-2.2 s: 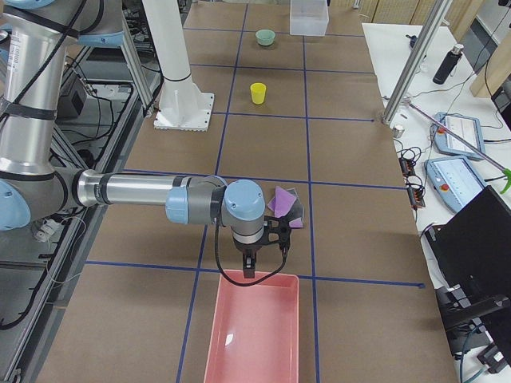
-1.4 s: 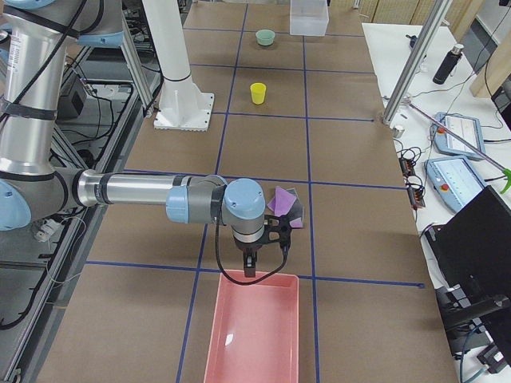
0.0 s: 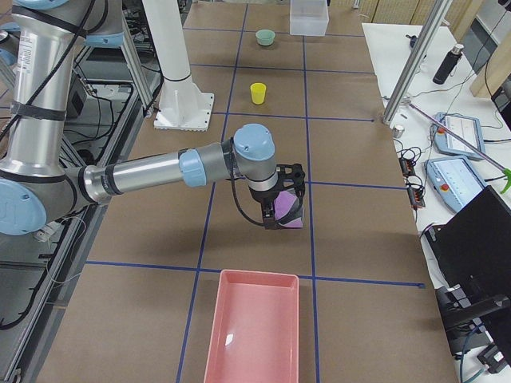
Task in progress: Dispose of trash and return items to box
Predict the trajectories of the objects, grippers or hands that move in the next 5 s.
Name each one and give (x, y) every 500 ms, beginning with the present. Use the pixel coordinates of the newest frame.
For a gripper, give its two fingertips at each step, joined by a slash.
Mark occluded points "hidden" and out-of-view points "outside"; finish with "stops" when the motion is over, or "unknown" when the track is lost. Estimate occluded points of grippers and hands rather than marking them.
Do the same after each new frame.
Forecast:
light green bowl: (265, 37) (265, 37) (265, 37) (265, 37) (267, 35) (272, 29) (284, 22) (298, 14) (312, 6) (309, 14) (307, 18)
robot's left gripper: outside/(280, 5) (272, 18)/(269, 25) (270, 24)/(268, 30) (270, 33)/(267, 37) (269, 37)/(269, 37) (274, 26)/(274, 26) (291, 4)/(291, 4) outside (312, 1)/(312, 1) (306, 14)/(306, 15) (305, 11)/(304, 16)
robot's right gripper: (270, 197)/(272, 223) (274, 189)/(275, 213) stops

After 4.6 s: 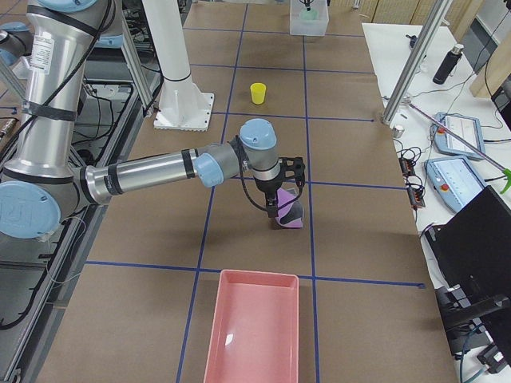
yellow cup: (258, 93) (258, 93) (258, 93) (258, 93) (258, 93) (258, 93) (258, 93) (258, 93) (265, 83) (275, 71) (286, 49)
robot's left gripper: (305, 15)/(305, 15) (306, 10)/(304, 15) outside/(301, 3) (295, 8)/(292, 12) (283, 37)/(280, 43) (267, 63)/(265, 71) (258, 80)/(256, 89) (257, 86)/(256, 91) (257, 90)/(257, 91) (272, 72)/(272, 72) (290, 41)/(290, 41)

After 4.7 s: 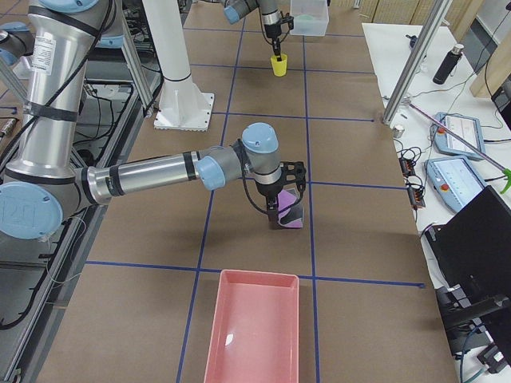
yellow cup: (279, 65) (291, 37) (303, 9) (306, 4) (307, 5) (306, 9) (306, 13) stops
robot's left gripper: (281, 59)/(281, 59) (296, 27)/(295, 27) outside (307, 0)/(307, 1) (307, 5)/(307, 5) (305, 13)/(305, 14) (308, 10)/(305, 16) outside/(305, 4) outside outside outside
robot's right gripper: (274, 196)/(276, 219) (274, 196)/(275, 219) (274, 197)/(275, 220) (274, 197)/(276, 220) (274, 197)/(276, 220) (275, 197)/(276, 221) (275, 197)/(276, 221) (275, 197)/(277, 220) (282, 187)/(282, 210) (291, 177)/(289, 196) (301, 181)/(301, 199)

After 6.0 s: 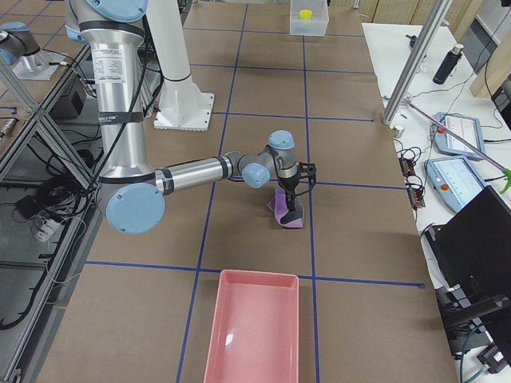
purple and grey cloth: (287, 208) (288, 209) (291, 205) (287, 220) (278, 255) (268, 290) (264, 310) (266, 311) stops
robot's right gripper: (293, 198)/(293, 211) (292, 206)/(292, 207) (298, 195)/(297, 195) (294, 196)/(294, 196) (286, 220)/(286, 221) (265, 271)/(265, 272) (271, 293)/(271, 294) (277, 273)/(276, 279) (277, 260)/(277, 288) (284, 255)/(283, 285) (281, 244)/(280, 273)

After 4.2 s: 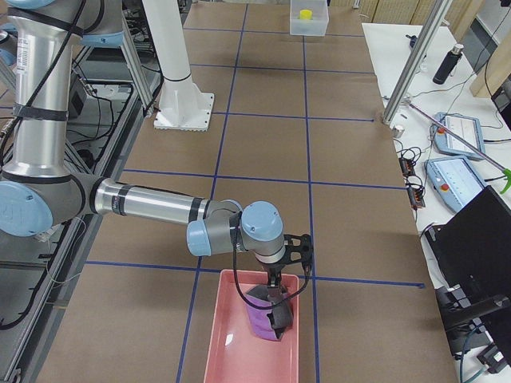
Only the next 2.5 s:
robot's right gripper: (278, 260)/(278, 289) (286, 250)/(285, 280) (276, 248)/(276, 277) (268, 252)/(267, 282) (267, 245)/(267, 274) (266, 244)/(265, 274)

